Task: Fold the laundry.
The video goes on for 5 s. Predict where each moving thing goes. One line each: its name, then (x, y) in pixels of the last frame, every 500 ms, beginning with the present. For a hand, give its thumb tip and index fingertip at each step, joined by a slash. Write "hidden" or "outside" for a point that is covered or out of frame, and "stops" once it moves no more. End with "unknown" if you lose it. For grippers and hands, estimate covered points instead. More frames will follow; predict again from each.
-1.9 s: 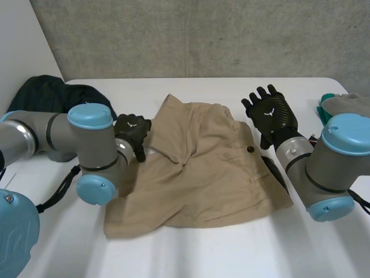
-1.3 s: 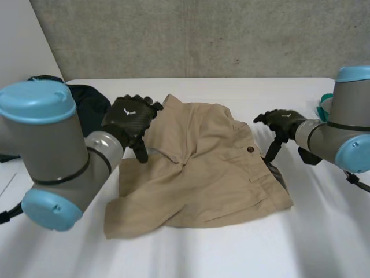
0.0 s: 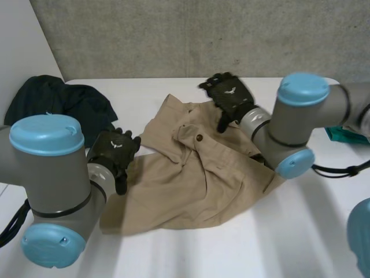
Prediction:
left black-gloved robot hand: (121, 193)/(139, 140) (128, 187)/(145, 132) (134, 181)/(150, 124) (136, 180)/(153, 122) (138, 180)/(154, 122) (138, 182)/(154, 123) (137, 184)/(153, 125) (138, 182)/(155, 123) (136, 182)/(153, 123) (134, 182)/(150, 123) (132, 184)/(148, 124)
right black-gloved robot hand: (220, 131)/(199, 86) (240, 117)/(226, 84) (259, 103)/(252, 82) (241, 115)/(233, 95) (219, 131)/(208, 110) (218, 136)/(199, 117) (220, 133)/(208, 112) (219, 139)/(197, 112) (206, 131)/(187, 95) (192, 119)/(178, 73) (186, 111)/(177, 58)

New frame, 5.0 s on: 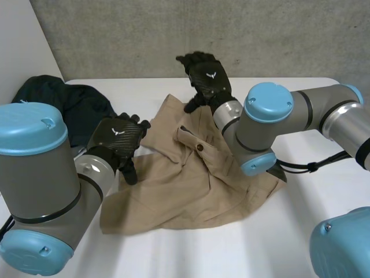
khaki shorts: (191, 171) (191, 171) (191, 171) (191, 171) (192, 164) (192, 138) (191, 117) (188, 118) (185, 119) (192, 84) (198, 72)
left black-gloved robot hand: (132, 184)/(148, 124) (132, 185)/(149, 126) (125, 199)/(143, 141) (116, 256)/(142, 199) (113, 225)/(134, 174) (106, 130)/(120, 97) (99, 58)/(108, 40) (94, 79)/(102, 62) (88, 101)/(96, 84) outside outside
right black-gloved robot hand: (186, 111)/(177, 58) (200, 132)/(188, 86) (251, 96)/(250, 49) (276, 155)/(245, 126) (268, 192)/(232, 167) (279, 127)/(255, 104) (288, 79)/(274, 57) (292, 92)/(275, 71) (296, 106)/(277, 85) outside outside

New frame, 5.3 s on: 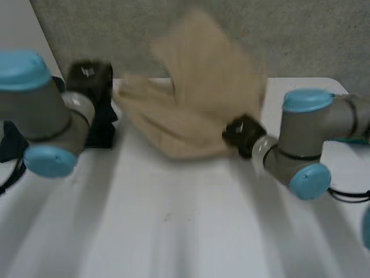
khaki shorts: (198, 96) (185, 79) (181, 81) (181, 98) (175, 105) (182, 123) (189, 140) (189, 158) (187, 162) (185, 161) (185, 159)
left black-gloved robot hand: (104, 108)/(110, 94) outside outside (85, 44)/(92, 37) (94, 110)/(100, 95) (96, 118)/(101, 105) (98, 126)/(102, 114) (101, 142)/(106, 130) (103, 148)/(108, 135) stops
right black-gloved robot hand: (242, 155)/(227, 141) (284, 71)/(274, 55) (295, 35)/(286, 15) (267, 85)/(254, 63) (252, 140)/(236, 119) (244, 174)/(222, 148) (235, 208)/(208, 178) (248, 189)/(227, 141) (269, 172)/(261, 151) (258, 163)/(253, 147) (251, 150)/(247, 129)

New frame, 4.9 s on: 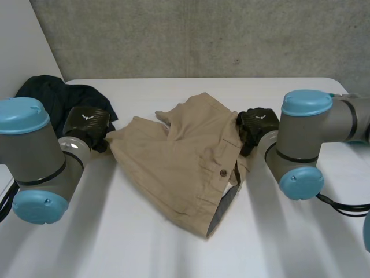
khaki shorts: (184, 159) (188, 159) (188, 159) (185, 154) (191, 152) (198, 151) (200, 150) (203, 150) (205, 150) (202, 147) (199, 144)
left black-gloved robot hand: (104, 149)/(109, 136) (103, 151)/(109, 137) (105, 151)/(110, 138) (104, 151)/(109, 137) (105, 151)/(110, 138) (106, 152)/(112, 139) (107, 152)/(113, 139) (108, 153)/(114, 141) (110, 152)/(116, 139) (109, 142)/(116, 129) (107, 133)/(115, 120)
right black-gloved robot hand: (244, 154)/(240, 134) (278, 131)/(276, 110) (257, 158)/(254, 125) (249, 149)/(246, 128) (269, 140)/(265, 117) (296, 131)/(291, 103) (282, 135)/(284, 97) (291, 131)/(297, 91) (290, 131)/(291, 89) (269, 150)/(265, 109) (247, 169)/(239, 130)

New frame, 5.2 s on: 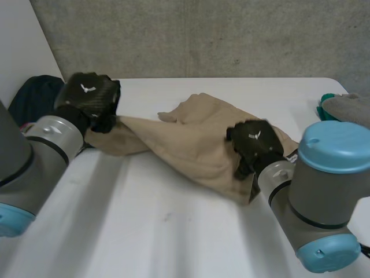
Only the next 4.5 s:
khaki shorts: (198, 143) (200, 112) (203, 80) (202, 23) (208, 117) (208, 125) (207, 128) (190, 125) (175, 121) (183, 124)
left black-gloved robot hand: (106, 130)/(115, 116) outside outside outside (135, 173)/(152, 138) (133, 173)/(147, 125) (125, 149)/(131, 127) (109, 105)/(114, 88) (98, 77)/(105, 60) (118, 139)/(127, 118)
right black-gloved robot hand: (239, 177)/(228, 138) outside outside outside (247, 158)/(231, 137) (239, 124)/(226, 99) (235, 94)/(224, 69) (249, 87)/(238, 63) (262, 93)/(252, 70) (255, 130)/(243, 109)

